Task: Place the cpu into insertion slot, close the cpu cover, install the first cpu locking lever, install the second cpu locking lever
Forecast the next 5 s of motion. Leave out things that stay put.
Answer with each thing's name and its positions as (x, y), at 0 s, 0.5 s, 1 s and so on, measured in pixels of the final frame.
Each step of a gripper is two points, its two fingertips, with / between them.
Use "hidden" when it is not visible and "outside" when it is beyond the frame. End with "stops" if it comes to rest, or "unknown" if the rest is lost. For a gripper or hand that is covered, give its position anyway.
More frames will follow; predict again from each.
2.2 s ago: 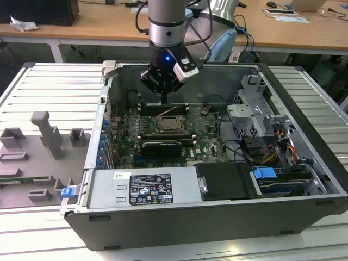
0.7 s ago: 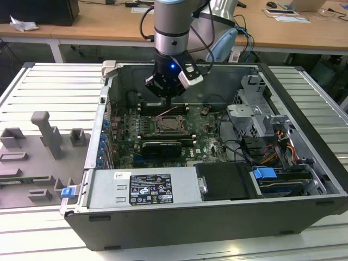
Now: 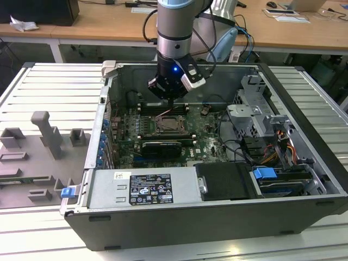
gripper: (170, 109)/(170, 109) (172, 110)/(172, 110) (173, 111)/(173, 111) (174, 113)/(174, 113) stops

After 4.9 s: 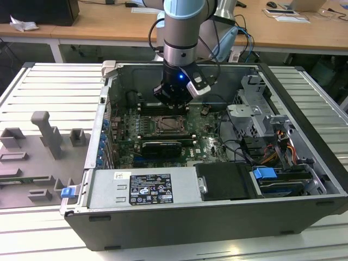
gripper: (175, 115)/(175, 115) (175, 115)/(175, 115) (175, 111)/(175, 111) (176, 106)/(176, 106) (176, 105)/(176, 105) (176, 107)/(176, 107) (176, 107)/(176, 107) (177, 108)/(176, 108) (177, 109)/(177, 109) stops

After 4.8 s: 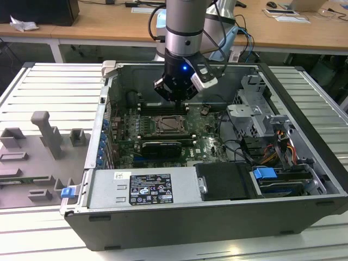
gripper: (177, 111)/(177, 111) (177, 112)/(177, 112) (177, 113)/(177, 113) (177, 114)/(177, 114) (178, 115)/(178, 115) (178, 115)/(178, 115) (178, 119)/(178, 119) (176, 124)/(176, 124) (170, 128)/(170, 128) (165, 130)/(164, 130) (164, 130)/(164, 130)

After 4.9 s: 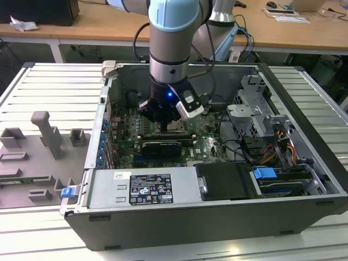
gripper: (164, 131)/(164, 131) (163, 131)/(163, 131) (161, 131)/(161, 131) (159, 133)/(159, 133) (158, 134)/(157, 134) (157, 135)/(157, 135) (157, 135)/(157, 135) (157, 135)/(156, 135) (155, 135)/(155, 135) (155, 132)/(155, 132) (155, 129)/(155, 129)

